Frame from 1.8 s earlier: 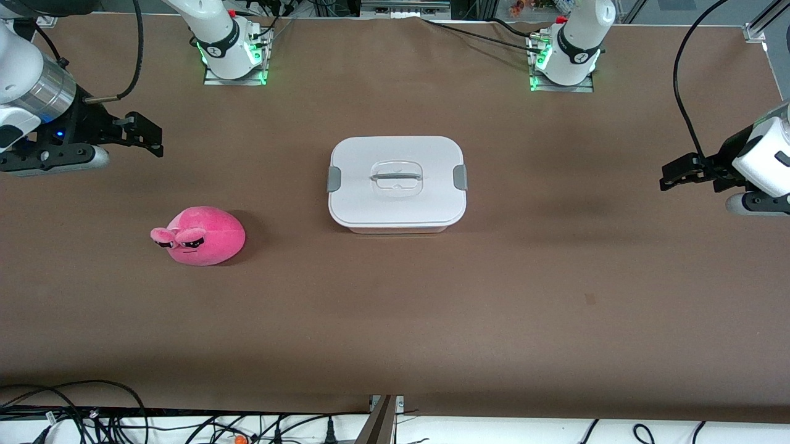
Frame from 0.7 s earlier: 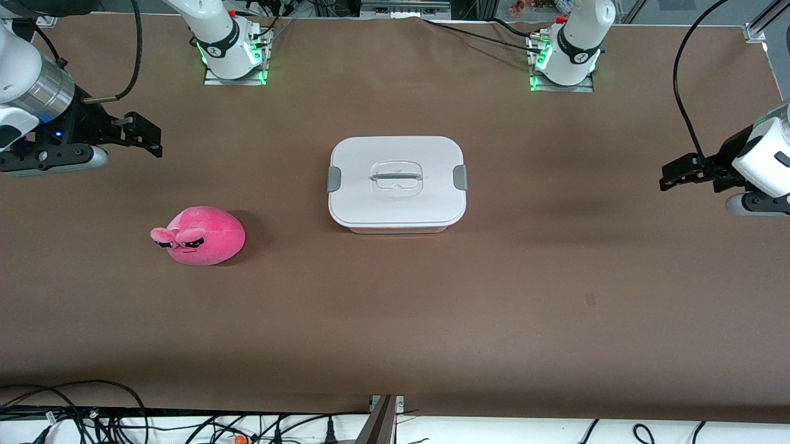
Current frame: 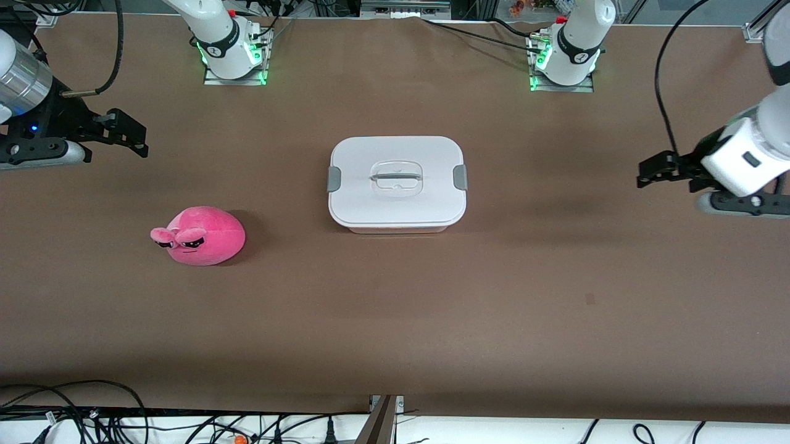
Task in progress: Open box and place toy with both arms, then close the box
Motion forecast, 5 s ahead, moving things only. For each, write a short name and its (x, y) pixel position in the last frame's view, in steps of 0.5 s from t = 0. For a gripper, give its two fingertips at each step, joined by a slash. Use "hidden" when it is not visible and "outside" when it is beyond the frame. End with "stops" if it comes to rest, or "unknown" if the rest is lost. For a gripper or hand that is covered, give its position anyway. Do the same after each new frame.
white box lid with grey latches: (396, 181) (396, 181) (396, 181) (396, 181) (396, 181) (396, 181) (396, 181) (396, 183) (411, 185) (465, 214) (546, 254)
robot's left gripper: (637, 183)/(685, 187) (545, 167)/(590, 181) (463, 168)/(496, 194) (413, 165)/(434, 197) (397, 165)/(407, 199) (396, 163)/(400, 196) (397, 170)/(400, 191) (398, 176)/(398, 178) (403, 169)/(404, 172) (462, 200)/(463, 203) (557, 244)/(559, 246)
robot's right gripper: (93, 158)/(144, 153) (96, 160)/(147, 155) (92, 165)/(144, 161) (76, 165)/(128, 164) stops

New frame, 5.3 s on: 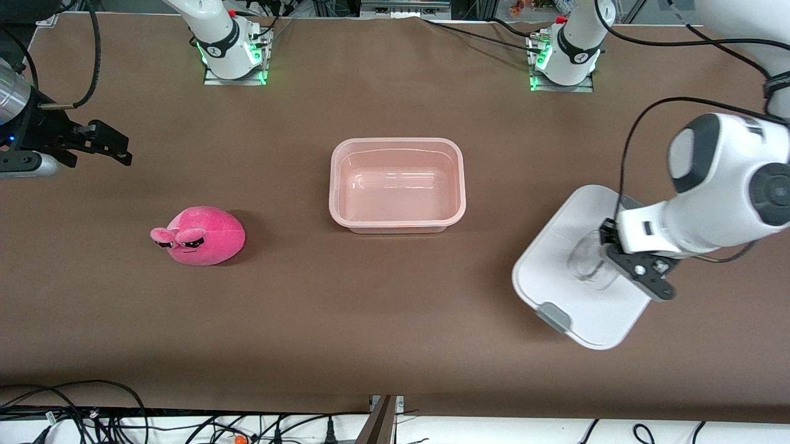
white box lid with grey latches: (591, 266) (640, 260) (643, 251) stops
pink plush toy: (200, 236) (200, 236) (200, 236) (200, 236) (200, 236) (201, 236) (202, 237) (213, 229) (246, 202) (324, 168) (364, 160)
robot's left gripper: (607, 255)/(609, 257) (661, 246)/(664, 248) (661, 239)/(664, 241) stops
robot's right gripper: (78, 163)/(128, 161) (83, 163)/(133, 160) (105, 168)/(155, 161) (133, 208)/(175, 201) (155, 220)/(192, 213) (162, 228)/(197, 221) (180, 232)/(189, 230) (184, 230)/(187, 229) (225, 196)/(227, 194) (321, 151)/(323, 149) (367, 146)/(369, 144)

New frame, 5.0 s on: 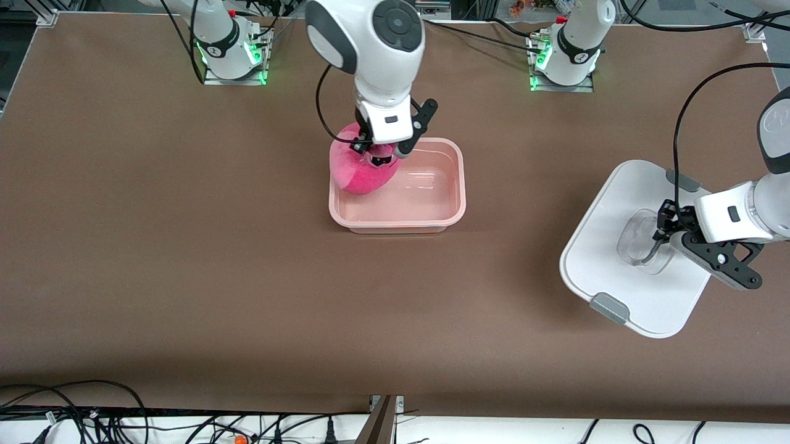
white box lid with grey latches: (638, 248) (638, 248) (638, 248) (638, 248) (630, 246) (592, 237) (504, 213) (430, 188) (395, 176) stops
pink plush toy: (364, 159) (368, 170) (376, 183) (396, 195) (406, 195) (409, 194) (409, 194) hidden (409, 194) (409, 194) hidden
robot's left gripper: (657, 236)/(660, 238) (657, 236)/(660, 238) (657, 236)/(660, 238) (657, 236)/(660, 238) (657, 235)/(660, 237) (609, 227)/(611, 230) (510, 200)/(512, 203) (425, 169)/(426, 172) (396, 165)/(396, 167) (397, 167)/(397, 169) (397, 174)/(397, 176)
robot's right gripper: (366, 146)/(367, 144) (369, 157)/(370, 155) (381, 171)/(382, 169) (400, 193)/(408, 181) (396, 199)/(425, 181) (292, 207)/(339, 194) (168, 159)/(215, 159) (136, 154)/(183, 155) (115, 155)/(163, 158) (100, 157)/(148, 161) (104, 158)/(151, 161)

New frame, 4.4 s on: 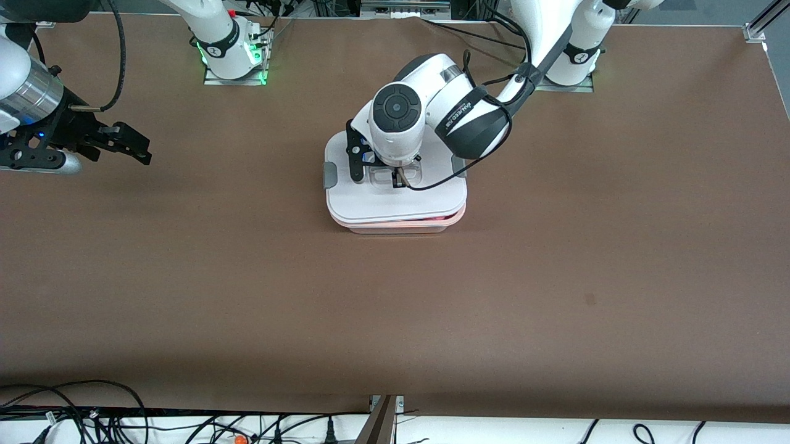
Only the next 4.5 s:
robot's left gripper: (396, 166)/(397, 169) (397, 173)/(397, 175) (397, 175)/(397, 178) (398, 177)/(398, 180) (398, 174)/(398, 182) (397, 170)/(402, 203) (436, 201)/(455, 237) (533, 246)/(568, 279) (651, 257)/(701, 280) (688, 201)/(743, 203)
robot's right gripper: (99, 157)/(147, 161) (103, 158)/(150, 161) (110, 163)/(156, 167) (109, 173)/(156, 177) (105, 172)/(152, 176) (88, 166)/(138, 171) (90, 168)/(141, 172) stops

